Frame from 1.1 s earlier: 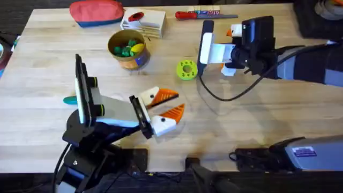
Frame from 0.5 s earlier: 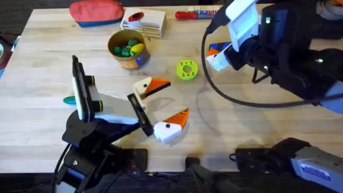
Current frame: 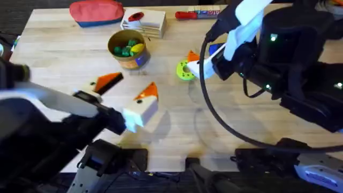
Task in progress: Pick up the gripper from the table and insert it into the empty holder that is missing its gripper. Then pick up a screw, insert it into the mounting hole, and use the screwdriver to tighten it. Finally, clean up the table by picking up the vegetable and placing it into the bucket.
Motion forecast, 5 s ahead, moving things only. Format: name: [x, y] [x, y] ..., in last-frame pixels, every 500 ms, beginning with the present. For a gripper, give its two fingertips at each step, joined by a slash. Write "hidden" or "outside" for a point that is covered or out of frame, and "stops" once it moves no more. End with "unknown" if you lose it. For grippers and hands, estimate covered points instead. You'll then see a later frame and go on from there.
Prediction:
green toy cucumber: hidden hidden [76, 100] [76, 100] [76, 100] [76, 99] [72, 90] [81, 72] [103, 46] [116, 38] [119, 40]
left gripper: [123, 75]/[154, 82] [129, 62]/[155, 80] [106, 69]/[98, 97] [84, 86]/[72, 113] [80, 88]/[72, 113] [81, 94]/[76, 104] [78, 85]/[72, 96] [86, 68]/[80, 77] [110, 40]/[100, 48] [123, 32]/[111, 40] [130, 27]/[111, 41]
right gripper: [215, 28]/[190, 51] [215, 29]/[189, 51] [218, 35]/[191, 58] [219, 38]/[192, 60] [219, 38]/[192, 60] [219, 38]/[192, 60] [219, 38]/[192, 60] [219, 37]/[192, 59] [219, 36]/[191, 58] [218, 37]/[191, 60] [219, 37]/[191, 61]

